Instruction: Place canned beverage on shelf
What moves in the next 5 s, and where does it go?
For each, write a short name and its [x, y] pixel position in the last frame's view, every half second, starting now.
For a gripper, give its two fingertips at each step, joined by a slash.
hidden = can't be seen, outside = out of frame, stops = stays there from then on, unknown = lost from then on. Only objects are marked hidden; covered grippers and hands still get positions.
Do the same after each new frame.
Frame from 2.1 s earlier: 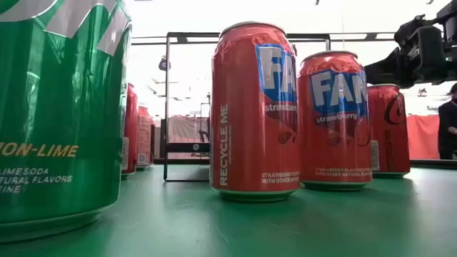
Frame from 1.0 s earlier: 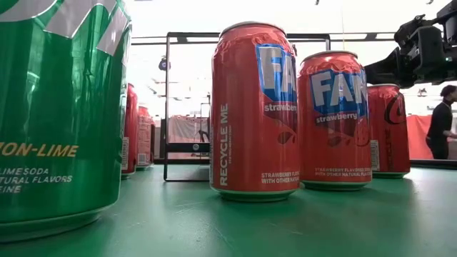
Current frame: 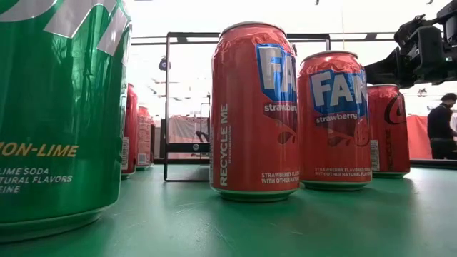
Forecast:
right gripper: [356, 70]/[358, 79] [356, 70]/[358, 79] [353, 52]/[372, 79] [339, 28]/[374, 61] [318, 9]/[362, 30] [304, 26]/[353, 24] [306, 44]/[354, 28] [295, 61]/[335, 47] [278, 74]/[308, 71] [272, 81]/[307, 79] [274, 88]/[316, 87]

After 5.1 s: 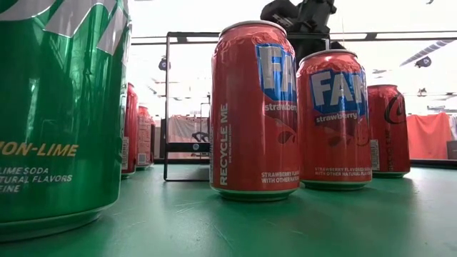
right gripper: [275, 89]/[318, 89] [273, 89]/[318, 89] [278, 91]/[326, 91] [284, 95]/[335, 95] [288, 99]/[341, 99] [289, 100]/[341, 100] [289, 100]/[342, 100] [292, 103]/[343, 103] [296, 105]/[341, 105] [300, 107]/[339, 107] [271, 89]/[309, 89]

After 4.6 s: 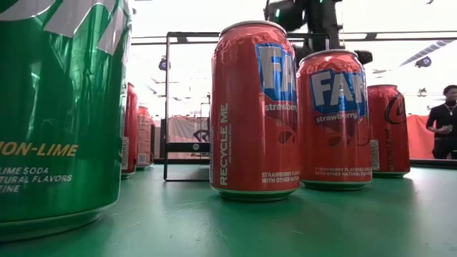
right gripper: [293, 104]/[343, 104] [266, 86]/[301, 86] [245, 77]/[279, 77] [234, 78]/[269, 78] [231, 80]/[266, 80] [230, 81]/[263, 81] [228, 82]/[261, 82] [228, 82]/[261, 82] [228, 82]/[261, 82] [229, 58]/[255, 61] [230, 28]/[247, 36]

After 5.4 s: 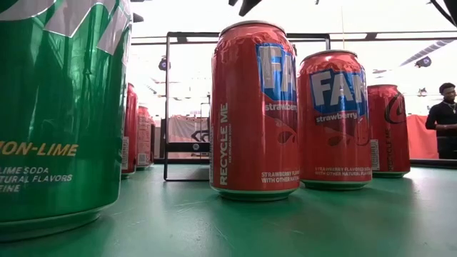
right gripper: [231, 4]/[241, 15] [232, 6]/[240, 9] [234, 25]/[249, 26] [233, 49]/[263, 52] [236, 75]/[268, 75] [239, 79]/[275, 79] [239, 79]/[275, 79] [236, 79]/[271, 79] [236, 79]/[271, 79] [240, 71]/[271, 71] [246, 80]/[280, 80]

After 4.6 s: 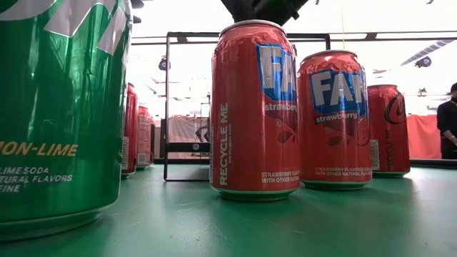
right gripper: [243, 71]/[271, 71] [246, 82]/[282, 82] [246, 84]/[282, 84] [246, 86]/[282, 86] [246, 86]/[282, 86] [245, 86]/[281, 86] [244, 86]/[281, 86] [249, 86]/[286, 86] [253, 86]/[292, 86] [247, 86]/[284, 86] [238, 87]/[274, 87]

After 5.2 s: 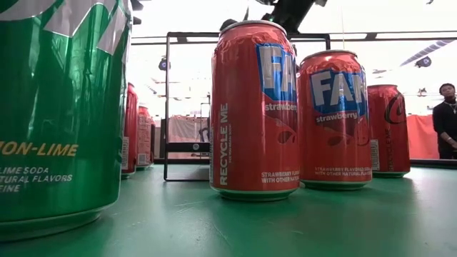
left gripper: [141, 21]/[142, 6] [141, 21]/[142, 6] [141, 22]/[142, 7] [141, 22]/[142, 9] [141, 22]/[142, 9] [141, 22]/[142, 9] [142, 24]/[143, 10] [143, 26]/[144, 12] [152, 36]/[151, 17] [173, 58]/[167, 26] [193, 80]/[182, 35]
right gripper: [236, 89]/[271, 89] [236, 89]/[270, 89] [233, 90]/[263, 90] [225, 93]/[250, 93] [218, 93]/[243, 93] [216, 91]/[243, 91] [222, 82]/[252, 84] [228, 73]/[262, 76] [239, 65]/[274, 69] [257, 59]/[288, 62] [275, 54]/[303, 55]

